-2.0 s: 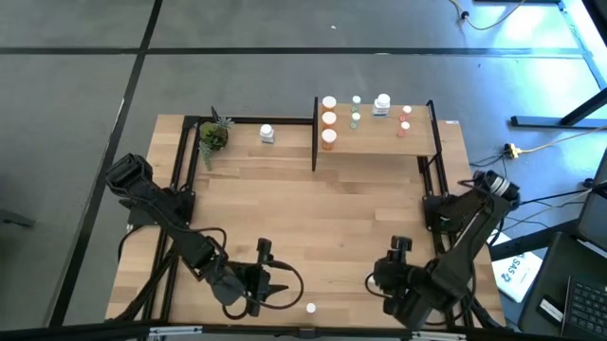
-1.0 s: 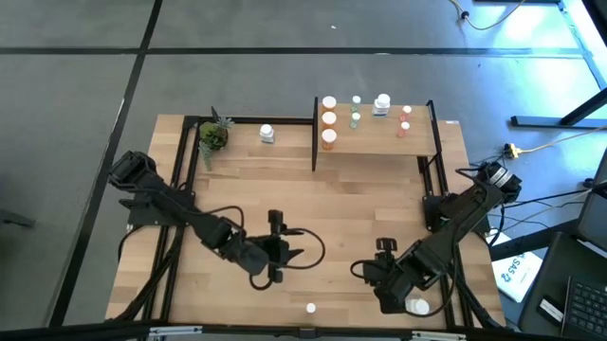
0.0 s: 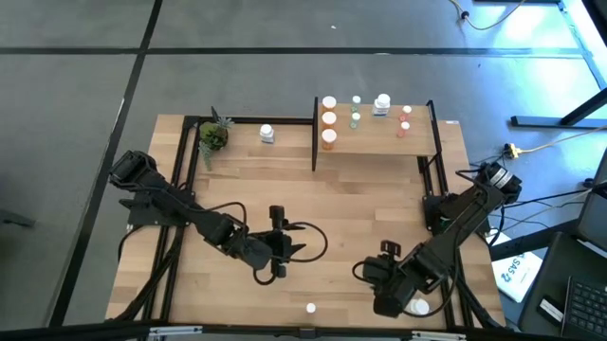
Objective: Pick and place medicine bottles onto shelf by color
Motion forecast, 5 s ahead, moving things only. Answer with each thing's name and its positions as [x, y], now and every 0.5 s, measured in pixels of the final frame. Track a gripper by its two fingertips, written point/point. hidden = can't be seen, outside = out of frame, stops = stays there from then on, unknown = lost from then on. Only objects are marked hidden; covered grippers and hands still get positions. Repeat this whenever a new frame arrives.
robot's right gripper: [372, 289]/[373, 275] [371, 284]/[373, 270] [371, 287]/[373, 269] [371, 287]/[373, 270] [372, 285]/[374, 268] [370, 286]/[372, 269] [368, 283]/[369, 272] [369, 282]/[370, 272] [369, 282]/[370, 273] [370, 285]/[371, 277] [366, 272]/[366, 263]

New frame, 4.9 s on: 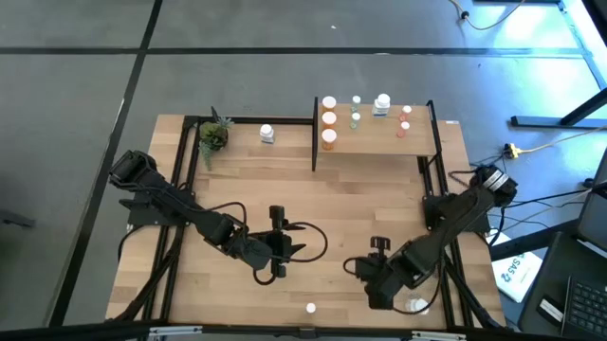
green bottle with white cap: hidden hidden hidden [354, 173] [355, 143] hidden hidden hidden hidden hidden [355, 136]
robot's left gripper: [305, 229]/[306, 244] [305, 229]/[306, 244] [305, 229]/[306, 244] [302, 200]/[308, 213] [303, 187]/[309, 199] stops
robot's right gripper: [365, 280]/[366, 271] [360, 240]/[361, 231] [352, 207]/[354, 198] [355, 182]/[356, 174] [356, 148]/[358, 141] [351, 145]/[353, 138] [350, 142]/[352, 135] [349, 144]/[353, 135] [349, 144]/[353, 134] [353, 139]/[357, 128] [356, 139]/[360, 127]

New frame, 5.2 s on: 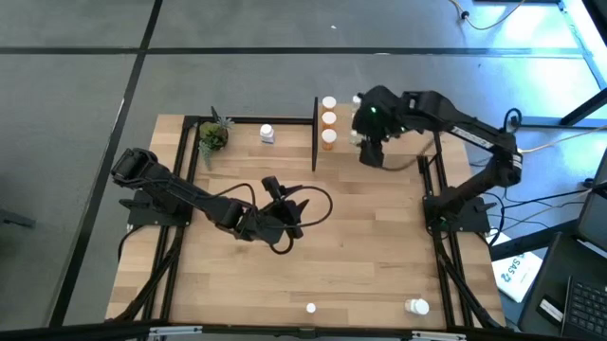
robot's left gripper: [303, 187]/[309, 199] [299, 196]/[304, 209] [290, 221]/[294, 237] [282, 243]/[284, 259] [280, 254]/[281, 269] [280, 273]/[279, 288] stops
robot's right gripper: [356, 146]/[359, 133] [358, 197]/[354, 182] [371, 249]/[365, 233] [364, 282]/[358, 266] [344, 299]/[338, 284] [329, 301]/[324, 286] [324, 303]/[319, 288] [322, 303]/[317, 288] [316, 312]/[310, 297] [316, 322]/[310, 308] [315, 317]/[309, 303]

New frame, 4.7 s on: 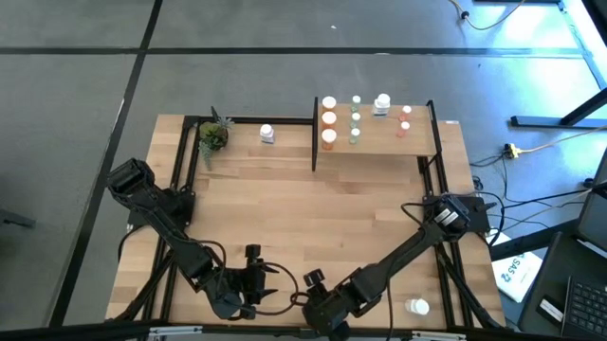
robot's left gripper: [278, 273]/[277, 289] [278, 273]/[277, 289] [280, 271]/[279, 287] [281, 268]/[281, 284] [284, 264]/[284, 280] [287, 257]/[288, 273] [291, 249]/[293, 264] [293, 243]/[296, 257] stops

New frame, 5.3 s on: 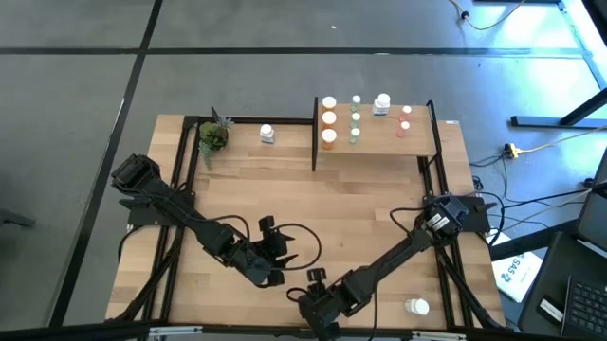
red bottle with white cap: hidden hidden hidden hidden hidden [381, 167] hidden [395, 152] hidden hidden hidden
robot's left gripper: [295, 240]/[297, 254] [295, 240]/[297, 254] [295, 240]/[297, 254] [296, 239]/[298, 253] [299, 239]/[299, 254] [296, 219]/[296, 235] [296, 210]/[297, 225] [297, 205]/[298, 220] [298, 198]/[299, 213] stops
robot's right gripper: [310, 313]/[308, 301] [311, 312]/[309, 303] [319, 303]/[317, 294] [337, 270]/[338, 260] [352, 216]/[355, 207] [378, 171]/[383, 163] [385, 164]/[390, 156] [388, 165]/[391, 157] [397, 147]/[402, 141] [399, 150]/[404, 144] [399, 145]/[405, 140]

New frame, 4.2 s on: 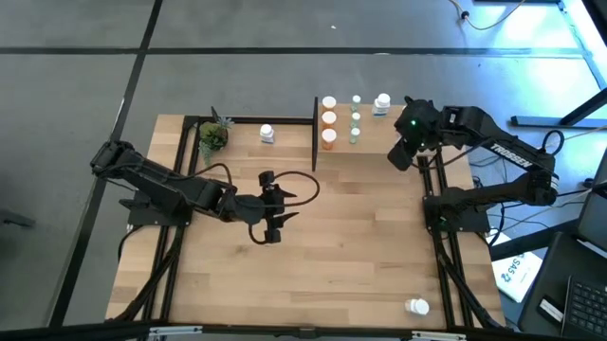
robot's left gripper: [297, 197]/[298, 212] [295, 198]/[296, 213] [295, 197]/[296, 212] [295, 197]/[296, 212] [295, 197]/[297, 212] [295, 197]/[297, 211] [295, 196]/[297, 211] [295, 196]/[297, 211] [295, 195]/[297, 210] [291, 183]/[294, 197] [287, 178]/[292, 191]
robot's right gripper: [396, 146]/[401, 140] [399, 157]/[405, 152] [399, 143]/[405, 139] [400, 139]/[407, 137] [400, 139]/[408, 136] [398, 141]/[406, 138] [397, 141]/[407, 138] [396, 137]/[407, 133] [396, 139]/[406, 133] [374, 171]/[378, 160] [375, 226]/[371, 211]

